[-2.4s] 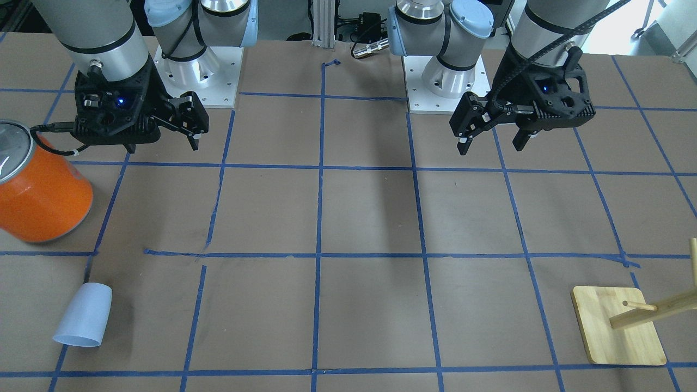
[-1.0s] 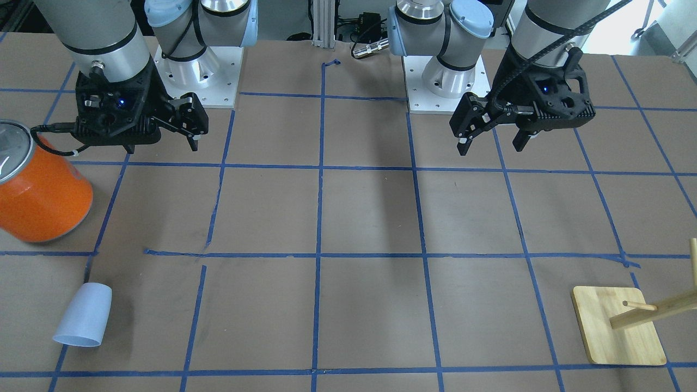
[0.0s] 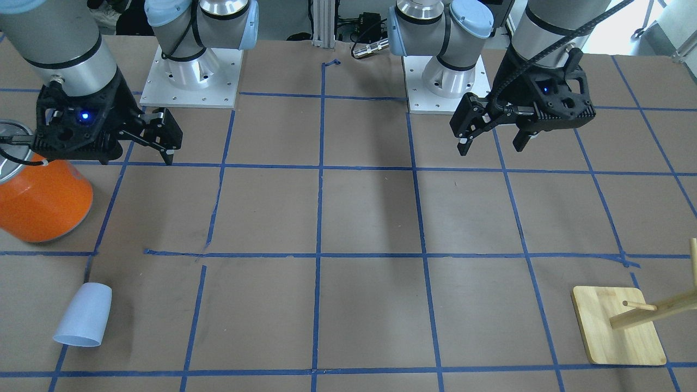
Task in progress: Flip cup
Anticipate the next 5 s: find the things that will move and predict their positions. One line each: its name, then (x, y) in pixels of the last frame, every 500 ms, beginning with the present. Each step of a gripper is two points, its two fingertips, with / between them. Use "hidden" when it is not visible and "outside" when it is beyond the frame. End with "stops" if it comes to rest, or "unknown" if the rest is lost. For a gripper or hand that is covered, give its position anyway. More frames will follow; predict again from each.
light blue plastic cup: (85, 315) (85, 315) (85, 315) (85, 315) (85, 315) (85, 315) (84, 315) (83, 315) (93, 316) (138, 316) (183, 317)
robot's right gripper: (169, 161)/(110, 160) (140, 175)/(79, 170) (121, 226)/(61, 221) (115, 275)/(61, 277) (112, 296)/(62, 297) (113, 300)/(66, 300) (119, 304)/(73, 304) (115, 308)/(70, 308) (109, 318)/(68, 317) (111, 316)/(72, 316) (186, 303)/(144, 314)

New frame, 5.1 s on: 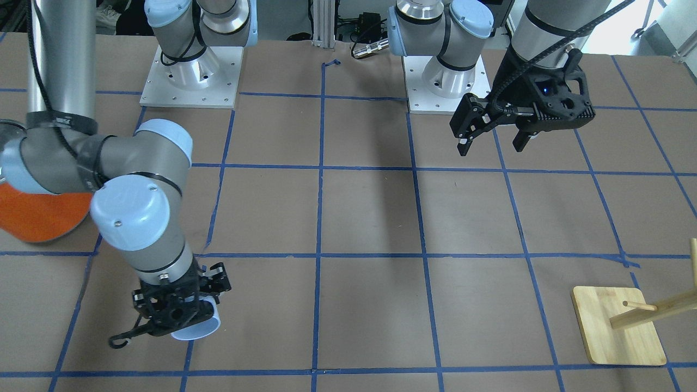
light blue plastic cup: (196, 317) (276, 302) (336, 289) (355, 281) stops
robot's left gripper: (513, 149)/(463, 153) (513, 149)/(462, 153) (514, 148)/(463, 152) (519, 143)/(467, 148) (517, 138)/(467, 145) (515, 140)/(464, 145) (516, 141)/(464, 143) (519, 140)/(466, 143) (521, 141)/(469, 145) (503, 163)/(453, 165) (454, 208)/(412, 206)
robot's right gripper: (210, 300)/(170, 314) (287, 292)/(260, 319) (345, 279)/(337, 309) (354, 274)/(360, 302) (350, 270)/(358, 298) (350, 268)/(358, 297) (351, 265)/(360, 299) (349, 266)/(350, 302) (295, 274)/(266, 312) (220, 258)/(165, 274) (184, 219)/(128, 217)

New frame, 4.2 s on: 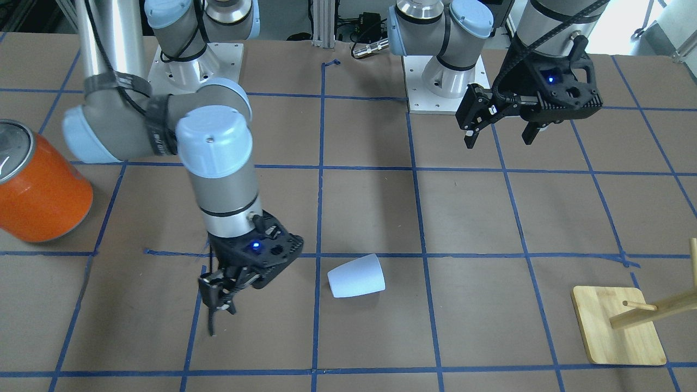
light blue plastic cup: (356, 277) (356, 277) (356, 277) (356, 277) (356, 276) (356, 275) (355, 273) (404, 289) (459, 307) (489, 313) (502, 312)
robot's left gripper: (521, 144)/(469, 148) (487, 176)/(440, 177) (441, 222)/(401, 220) (408, 250)/(377, 247) (391, 263)/(365, 262) (370, 268)/(355, 268) (359, 270)/(356, 270) (364, 279)/(363, 280) (428, 302)/(426, 303) (487, 306)/(485, 305) (487, 304)/(485, 304)
robot's right gripper: (265, 273)/(225, 307) (208, 244)/(152, 252) (171, 205)/(116, 200) (163, 182)/(107, 175) (176, 175)/(121, 170) (188, 170)/(135, 167) (195, 158)/(142, 155) (205, 154)/(153, 150) (209, 156)/(157, 152) stops

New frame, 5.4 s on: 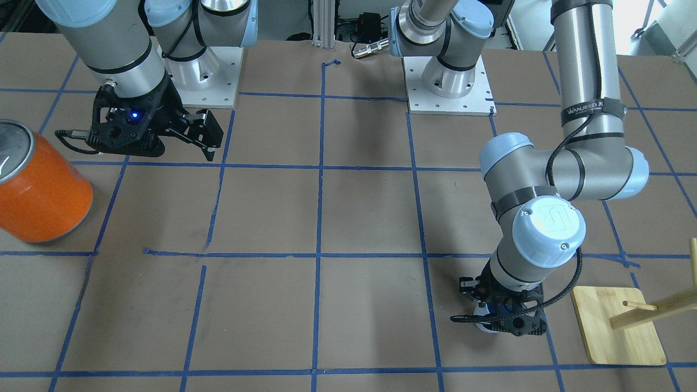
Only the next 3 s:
robot's left gripper: (488, 303)/(482, 302) (501, 302)/(478, 300) (524, 265)/(479, 261) (537, 203)/(479, 200) (515, 166)/(460, 164) (507, 153)/(453, 150) (504, 148)/(451, 146)

